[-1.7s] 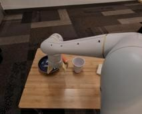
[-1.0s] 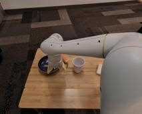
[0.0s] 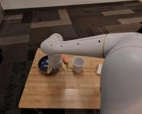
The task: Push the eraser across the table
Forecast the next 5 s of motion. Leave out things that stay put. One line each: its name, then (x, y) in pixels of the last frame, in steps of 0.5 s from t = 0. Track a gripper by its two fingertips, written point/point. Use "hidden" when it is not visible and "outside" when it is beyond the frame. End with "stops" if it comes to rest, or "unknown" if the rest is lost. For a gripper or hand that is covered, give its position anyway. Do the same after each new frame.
robot's right gripper: (50, 74)/(64, 73) (50, 74)/(64, 73) (50, 74)/(64, 73) (50, 74)/(64, 73) (50, 74)/(64, 73) (50, 74)/(64, 73) (50, 74)/(64, 73) (50, 74)/(64, 73) (52, 74)/(66, 73) (56, 75)/(70, 75) (63, 78)/(77, 78)

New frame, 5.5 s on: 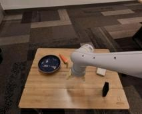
black eraser: (106, 89) (106, 89) (106, 89) (106, 89) (106, 89) (110, 91) (116, 94) (116, 94) (116, 94) (116, 94) (118, 94)
robot's right gripper: (68, 80)/(82, 80) (68, 80)/(82, 80) (71, 81)/(85, 81) (77, 82)/(91, 83) (82, 85)/(95, 85) (93, 87)/(108, 89) (93, 88)/(108, 92) (93, 89)/(108, 92) (89, 91)/(103, 94) (89, 90)/(101, 92) (93, 92)/(106, 94)

